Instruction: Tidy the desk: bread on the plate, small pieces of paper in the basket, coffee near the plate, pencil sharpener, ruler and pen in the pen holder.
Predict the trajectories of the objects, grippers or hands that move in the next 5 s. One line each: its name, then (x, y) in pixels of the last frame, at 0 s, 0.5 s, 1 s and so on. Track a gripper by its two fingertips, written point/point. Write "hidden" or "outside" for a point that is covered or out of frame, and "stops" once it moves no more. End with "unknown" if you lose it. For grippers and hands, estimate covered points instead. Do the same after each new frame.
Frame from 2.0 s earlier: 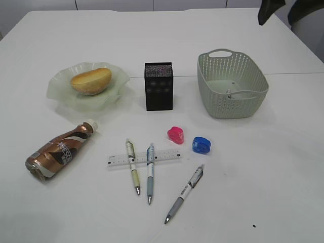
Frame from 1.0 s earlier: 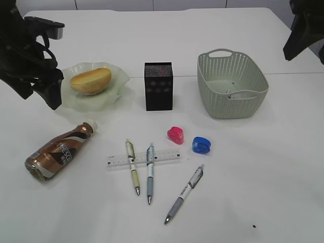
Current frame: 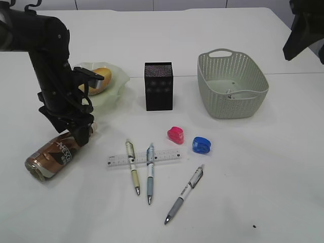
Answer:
brown Nescafe coffee bottle: (60, 151) (60, 151) (60, 151) (60, 151) (58, 154) (48, 135) (36, 113) (27, 110) (36, 106) (45, 108) (53, 112)
robot's left gripper: (64, 131)/(82, 142) (70, 132)/(88, 143) (68, 136)/(86, 147) (68, 139)/(83, 149) (71, 141)/(78, 146) (69, 128)/(78, 131) (48, 87)/(59, 88) (29, 99)/(40, 100) (30, 86)/(41, 86) (46, 98)/(57, 98) (50, 98)/(60, 99)

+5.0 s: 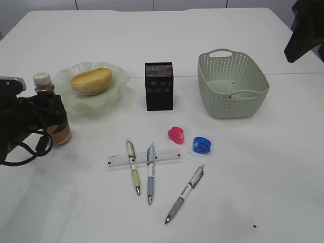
brown Nescafe coffee bottle: (53, 112) (62, 115) stops
robot's left gripper: (50, 98)/(60, 99) (54, 95)/(74, 98) (48, 81)/(70, 84) (34, 67)/(58, 71) outside/(10, 59) outside outside outside outside outside outside
robot's right gripper: (290, 56)/(319, 56) (290, 56)/(319, 56) (290, 56)/(319, 56) (290, 57)/(319, 56) (275, 54)/(301, 55) (247, 80)/(262, 71) (211, 125)/(221, 111) (203, 136)/(211, 121) (194, 145)/(199, 129) (198, 151)/(202, 135) (199, 155)/(203, 139)

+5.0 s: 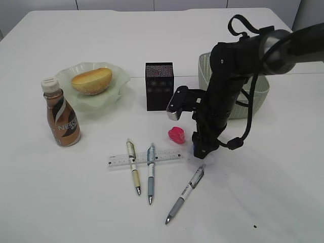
blue pencil sharpener: (201, 145) (201, 145) (202, 145) (194, 112) (185, 80) (176, 47) (167, 22) (161, 32) (159, 42) (160, 47) hidden
robot's right gripper: (199, 155)/(203, 139) (200, 151)/(202, 142) (198, 147)/(201, 142) (193, 122)/(200, 120) (182, 80)/(189, 80) (173, 44)/(179, 43) (165, 20)/(172, 18) (159, 37)/(166, 35) (156, 44)/(162, 42) (157, 51)/(163, 49) (158, 52)/(165, 50)

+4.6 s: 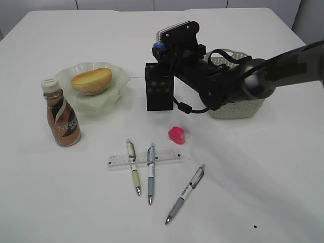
robot's right gripper: (157, 51)/(163, 49) (158, 52)/(166, 50) (156, 56)/(167, 52) (157, 62)/(170, 57) (178, 70)/(193, 66) (193, 93)/(206, 86) (180, 116)/(190, 108) (173, 133)/(184, 124) (168, 134)/(178, 124) (169, 136)/(178, 125) (170, 140)/(179, 129)

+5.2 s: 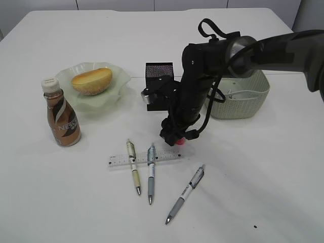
pink pencil sharpener: (178, 137) (176, 134) (181, 131) (178, 98) (167, 52) (164, 37) (161, 49) (160, 51) hidden hidden hidden
robot's right gripper: (170, 142)/(179, 132) (170, 134)/(174, 129) (174, 134)/(180, 132) (170, 98)/(176, 97) (166, 47)/(173, 45) (156, 44)/(163, 42) (157, 51)/(163, 49) (155, 53)/(161, 52) (153, 57)/(162, 55) (152, 58)/(163, 55) (160, 41)/(172, 39)

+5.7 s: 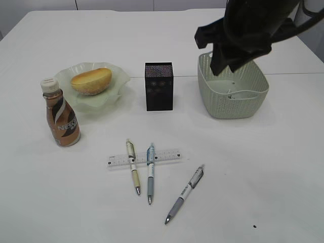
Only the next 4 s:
robot's left gripper: outside outside (11, 64)/(33, 73) (61, 95)/(76, 110) (115, 119)/(122, 136) (133, 137)/(140, 153) (138, 131)/(144, 152) (140, 140)/(145, 161) (141, 140)/(145, 162)
robot's right gripper: (215, 69)/(230, 67) (236, 81)/(252, 76) (240, 98)/(256, 94) (294, 86)/(311, 85) (323, 81)/outside (323, 81)/outside stops

